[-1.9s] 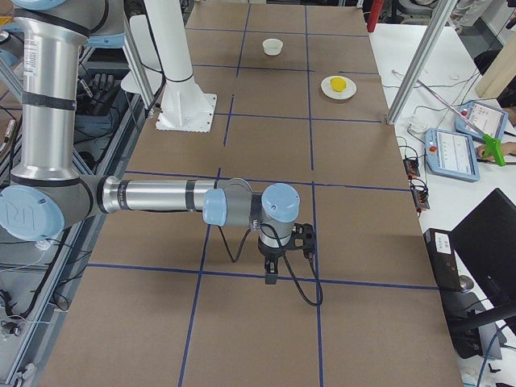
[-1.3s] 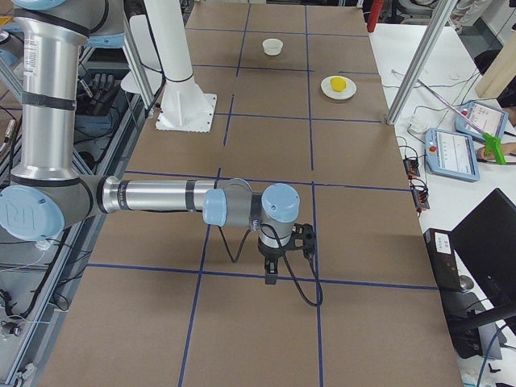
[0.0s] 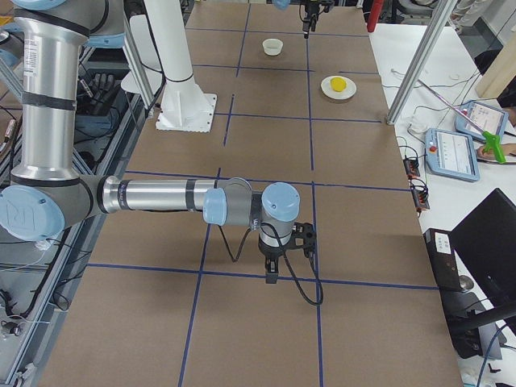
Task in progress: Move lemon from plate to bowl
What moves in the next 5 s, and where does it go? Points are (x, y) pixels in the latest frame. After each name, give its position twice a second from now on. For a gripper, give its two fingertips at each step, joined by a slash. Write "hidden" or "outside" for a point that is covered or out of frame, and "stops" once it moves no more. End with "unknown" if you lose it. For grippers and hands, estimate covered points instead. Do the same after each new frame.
yellow lemon: (338, 84) (338, 84) (338, 84) (338, 84) (338, 84) (339, 84) (345, 72) (332, 50) (307, 41) (283, 32) (276, 34)
right gripper: (306, 38)/(306, 33) (317, 53)/(317, 48) (327, 68)/(327, 63) (335, 82)/(335, 76) (335, 86)/(335, 80) (335, 90)/(335, 84) (341, 78)/(341, 73) (329, 56)/(329, 51) (304, 47)/(304, 42) (280, 38)/(280, 33) (274, 40)/(274, 35)

